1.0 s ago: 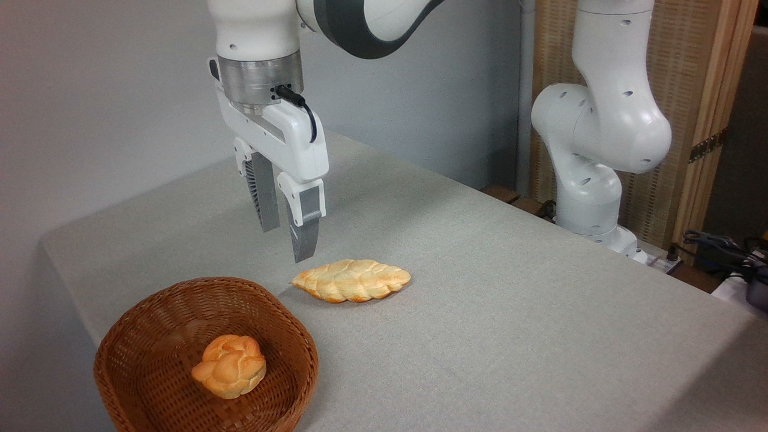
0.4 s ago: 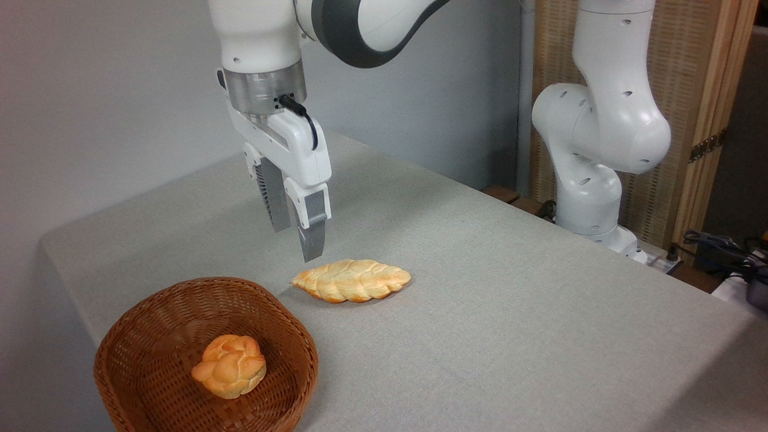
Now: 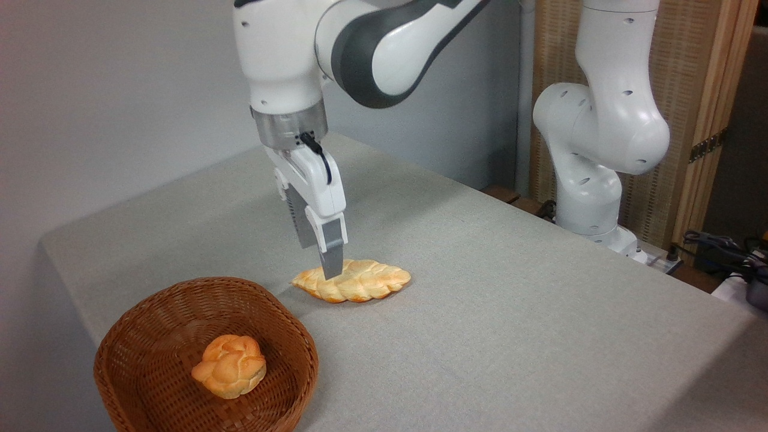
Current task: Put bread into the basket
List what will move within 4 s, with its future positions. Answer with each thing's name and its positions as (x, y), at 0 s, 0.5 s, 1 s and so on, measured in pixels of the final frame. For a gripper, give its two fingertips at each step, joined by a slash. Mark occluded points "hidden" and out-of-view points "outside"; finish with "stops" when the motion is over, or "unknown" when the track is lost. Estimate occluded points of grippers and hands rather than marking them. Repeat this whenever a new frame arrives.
long braided bread: (352, 281) (352, 281) (352, 282) (342, 274) (333, 267) (324, 259) (227, 260) (184, 340) (190, 337)
robot gripper: (334, 276)/(310, 246) (356, 293)/(341, 262) (359, 296)/(346, 268) (351, 287)/(339, 262) (343, 278)/(332, 256) (335, 269)/(325, 250) (246, 268)/(232, 253) (220, 312)/(184, 274) (224, 290)/(187, 252)

